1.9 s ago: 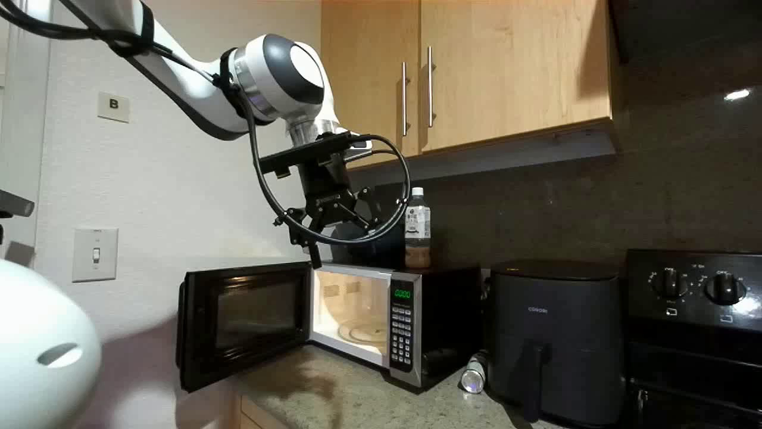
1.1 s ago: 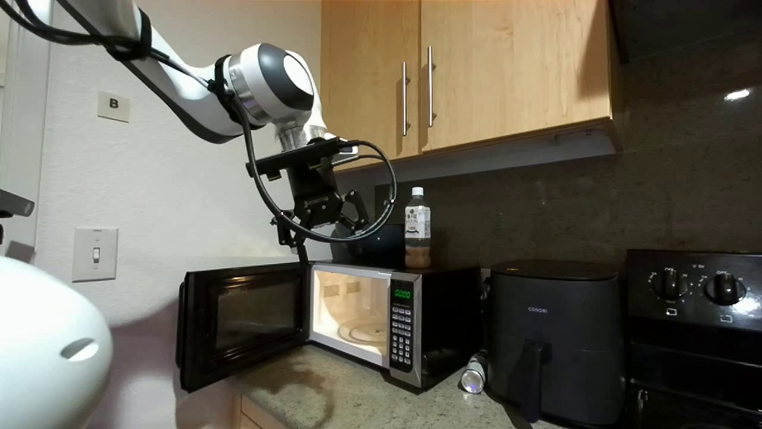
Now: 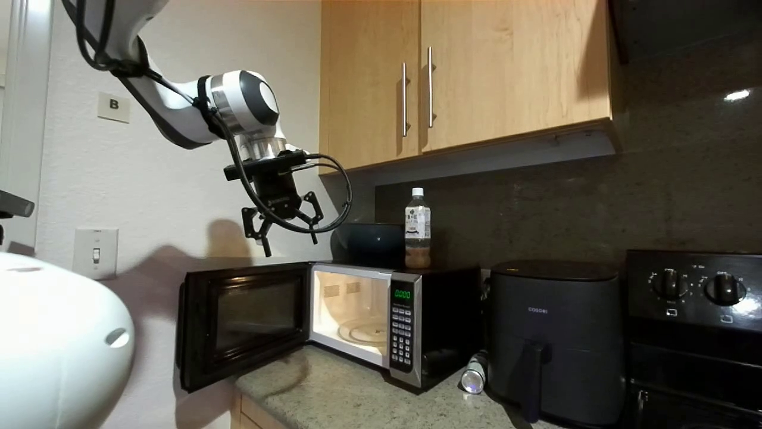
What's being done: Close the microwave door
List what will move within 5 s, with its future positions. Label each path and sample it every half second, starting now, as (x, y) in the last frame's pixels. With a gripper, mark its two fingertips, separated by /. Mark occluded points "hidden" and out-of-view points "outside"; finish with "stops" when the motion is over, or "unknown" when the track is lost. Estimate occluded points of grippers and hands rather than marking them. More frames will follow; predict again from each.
gripper: (315, 244)/(272, 256) (289, 234)/(250, 245) (268, 236)/(230, 245) (266, 240)/(228, 249) (258, 257)/(220, 263) (255, 257)/(217, 261) (250, 260)/(212, 264) (246, 270)/(208, 270) (239, 269)/(202, 267) (227, 274)/(190, 267) (236, 276)/(201, 269)

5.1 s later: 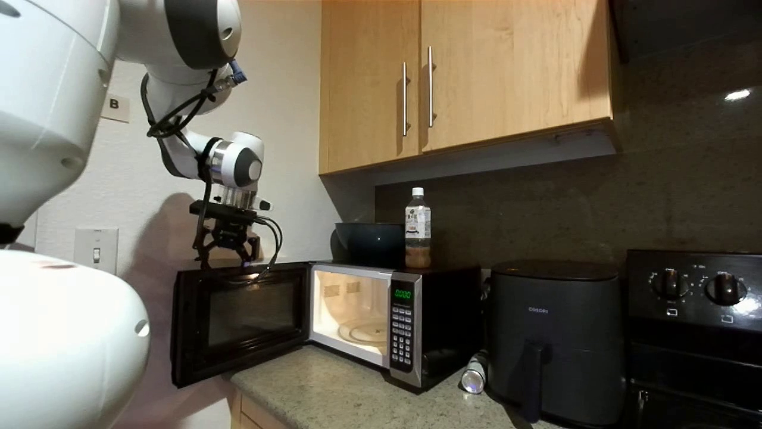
black microwave door: (240, 318) (246, 320) (255, 322) (265, 324) (274, 325) (275, 325) (272, 325) (277, 326) (284, 327) (307, 327) (322, 326)
gripper: (241, 275)/(206, 268) (267, 271)/(237, 271) (277, 272)/(248, 273) (292, 261)/(266, 268) (317, 239)/(296, 248) (307, 238)/(285, 248) (275, 249)/(246, 258) (259, 271)/(225, 276) (276, 279)/(242, 282) (302, 272)/(272, 275) (309, 267)/(282, 269)

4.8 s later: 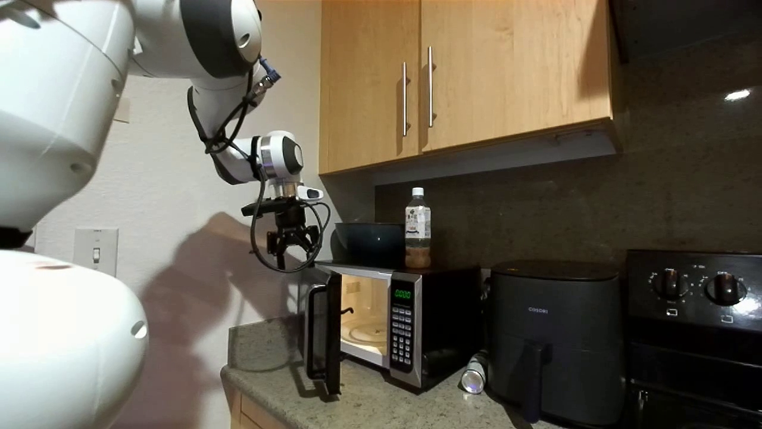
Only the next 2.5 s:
black microwave door: (320, 327) (325, 325) (336, 322) (342, 318) stops
gripper: (311, 267)/(284, 270) (312, 269)/(285, 271) (334, 277)/(310, 276) (349, 278)/(329, 275) (354, 276)/(337, 273) (352, 276)/(336, 273)

